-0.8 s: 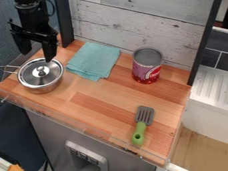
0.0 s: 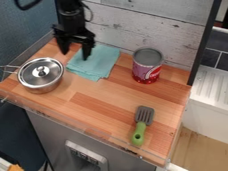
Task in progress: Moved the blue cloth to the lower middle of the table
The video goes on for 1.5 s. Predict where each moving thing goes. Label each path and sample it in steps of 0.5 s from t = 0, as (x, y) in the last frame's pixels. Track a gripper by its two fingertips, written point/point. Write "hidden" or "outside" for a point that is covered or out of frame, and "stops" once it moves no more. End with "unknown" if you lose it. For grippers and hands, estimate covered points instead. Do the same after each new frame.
blue cloth: (94, 61) (94, 61) (92, 68) (88, 84)
black robot gripper: (64, 54)/(85, 60) (78, 56)/(98, 62) (83, 65)/(104, 71) (77, 82)/(99, 89)

